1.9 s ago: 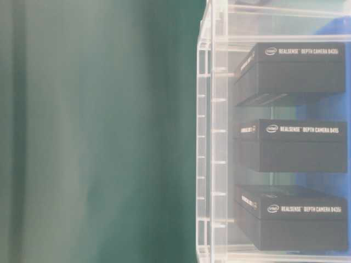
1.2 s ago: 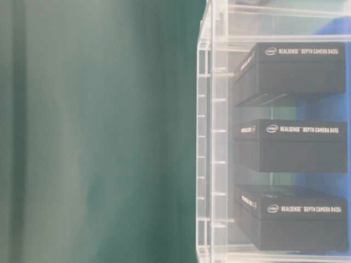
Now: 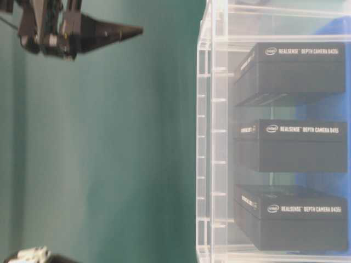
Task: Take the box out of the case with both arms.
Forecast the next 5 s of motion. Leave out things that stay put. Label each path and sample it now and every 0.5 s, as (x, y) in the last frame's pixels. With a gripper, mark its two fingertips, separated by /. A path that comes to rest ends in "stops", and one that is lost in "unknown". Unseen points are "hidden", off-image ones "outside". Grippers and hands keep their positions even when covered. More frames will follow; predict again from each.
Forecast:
left gripper: (115, 262)/(118, 262) (126, 231)/(131, 254) (134, 191)/(140, 240) (143, 181)/(149, 231) (144, 180)/(150, 230) (144, 179)/(150, 229) (144, 179)/(150, 229) (144, 179)/(150, 229) (144, 179)/(150, 228) (159, 178)/(166, 227) (200, 183)/(204, 233)
right gripper: (143, 30)/(149, 0) (146, 77)/(154, 28) (148, 115)/(157, 66) (149, 117)/(158, 69) (150, 116)/(158, 67) (150, 116)/(158, 67) (150, 114)/(158, 66) (150, 114)/(159, 66) (151, 115)/(159, 66) (175, 105)/(179, 55) (210, 106)/(211, 54)

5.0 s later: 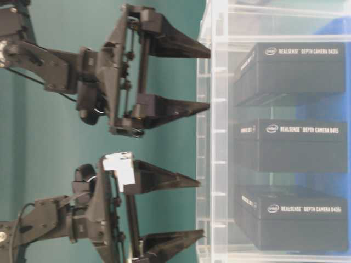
black RealSense D435i box: (288, 73) (288, 73) (288, 85) (289, 82) (289, 80) (290, 77) (290, 77) (290, 77) (273, 76) (215, 77) (156, 79)
black RealSense D435i box: (291, 218) (291, 218) (291, 216) (291, 217) (291, 219) (292, 221) (292, 221) (292, 221) (282, 225) (223, 226) (151, 223)
left gripper: (201, 184)/(205, 233) (236, 186)/(239, 237) (245, 181)/(250, 232) (245, 185)/(250, 235) (245, 188)/(249, 237) (245, 192)/(249, 240) (245, 192)/(249, 240) (245, 192)/(249, 240) (236, 195)/(238, 244) (183, 196)/(183, 246) (120, 195)/(118, 245)
right gripper: (210, 106)/(212, 54) (242, 104)/(244, 52) (250, 112)/(255, 63) (250, 110)/(254, 60) (250, 107)/(254, 57) (250, 105)/(253, 54) (250, 105)/(253, 53) (250, 105)/(253, 53) (237, 103)/(240, 53) (186, 103)/(191, 55) (133, 105)/(139, 57)

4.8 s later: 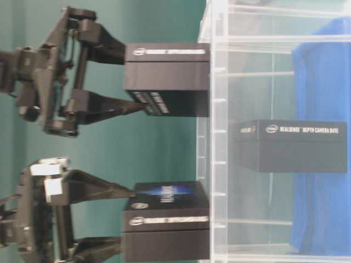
black RealSense D435i box: (171, 79) (131, 78) (129, 80) (129, 79) (129, 78) (128, 78) (128, 77) (123, 67) (106, 38) (102, 17) (94, 15)
black RealSense D435i box: (169, 222) (118, 224) (117, 226) (116, 226) (116, 226) (116, 226) (116, 226) (110, 229) (91, 244) (99, 254) (101, 255)
left gripper: (136, 194)/(136, 243) (91, 197)/(86, 247) (90, 198)/(85, 248) (89, 199)/(85, 249) (89, 199)/(85, 249) (89, 199)/(85, 249) (89, 199)/(84, 249) (80, 202)/(75, 251) (47, 223)/(41, 261) (24, 256)/(19, 262) (23, 261)/(17, 262)
right gripper: (147, 105)/(152, 58) (110, 104)/(114, 56) (107, 105)/(112, 57) (107, 104)/(112, 57) (107, 104)/(111, 56) (107, 104)/(111, 56) (107, 103)/(111, 55) (101, 96)/(105, 44) (79, 72)/(83, 6) (53, 41)/(58, 0) (40, 40)/(46, 0)

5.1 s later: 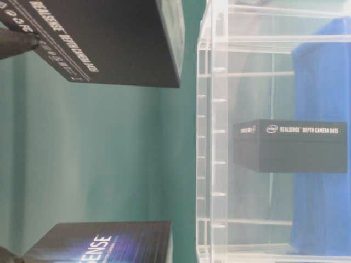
black RealSense D435i box: (92, 15) (92, 15) (92, 15) (130, 18) (238, 23) (313, 30) (339, 36) (340, 39) stops
black RealSense D435i box: (101, 255) (101, 252) (101, 252) (152, 254) (243, 257) (306, 257) (337, 255) (339, 256) stops
left gripper: (23, 261)/(18, 262) (29, 257)/(23, 262) (29, 257)/(23, 262) (87, 257)/(81, 262) (193, 261)/(187, 262) (285, 262)/(280, 262) (345, 262)/(341, 262) (346, 262)/(344, 262) (343, 262)/(342, 262) (258, 262)/(255, 262) (125, 262)/(118, 262)
right gripper: (38, 41)/(45, 0) (38, 41)/(45, 0) (38, 41)/(45, 0) (80, 46)/(85, 0) (190, 54)/(196, 0) (292, 48)/(295, 0) (350, 38)/(350, 0) (350, 46)/(350, 0) (350, 51)/(350, 0) (271, 45)/(273, 0) (143, 33)/(149, 0)

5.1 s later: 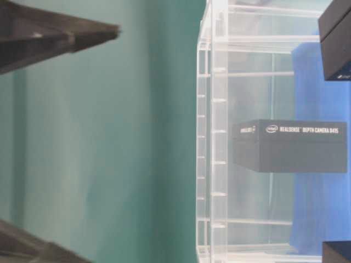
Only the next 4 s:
left gripper: (101, 262)/(93, 262) (84, 262)/(76, 262) (83, 262)/(75, 262) outside outside outside outside outside outside
right gripper: (120, 31)/(126, 0) (100, 17)/(106, 0) (101, 15)/(106, 0) outside outside outside outside outside outside

